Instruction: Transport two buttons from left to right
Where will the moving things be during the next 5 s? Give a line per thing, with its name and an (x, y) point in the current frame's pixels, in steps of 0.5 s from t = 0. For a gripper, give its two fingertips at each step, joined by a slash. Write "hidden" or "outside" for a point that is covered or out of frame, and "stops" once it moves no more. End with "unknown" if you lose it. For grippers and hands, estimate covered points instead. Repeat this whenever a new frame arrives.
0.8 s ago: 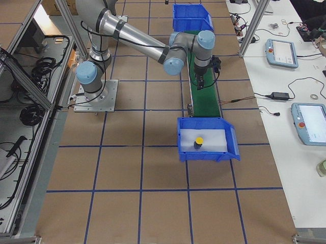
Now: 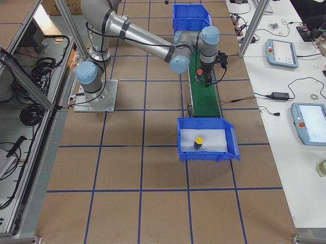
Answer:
red push button: (199, 75) (199, 77) (200, 79) (200, 81) (200, 83) (200, 83) (205, 90) (210, 104) (213, 120) (215, 135) (214, 139)
robot's right gripper: (205, 74)/(207, 85) (204, 72)/(207, 84) (202, 70)/(205, 81) (201, 72)/(204, 83) (201, 76)/(203, 86) (201, 80)/(202, 84) (208, 84)/(209, 88) (210, 103)/(211, 108) (211, 122)/(212, 127) (218, 132)/(219, 137) (213, 135)/(214, 141)

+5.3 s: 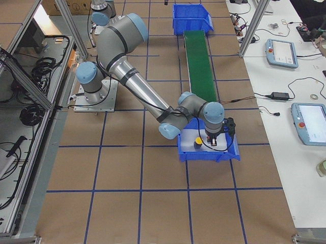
robot's left gripper: outside/(166, 5) outside/(166, 5) outside/(166, 5) outside/(166, 5) outside/(166, 5) outside/(166, 3) outside/(166, 3) outside/(166, 3) outside outside outside
robot's right gripper: (213, 136)/(214, 142) (213, 131)/(215, 145) (211, 118)/(212, 134) (188, 94)/(189, 109) (170, 83)/(170, 98) (177, 59)/(177, 71) (174, 32)/(178, 42) (177, 30)/(180, 40) (180, 31)/(181, 41) stops

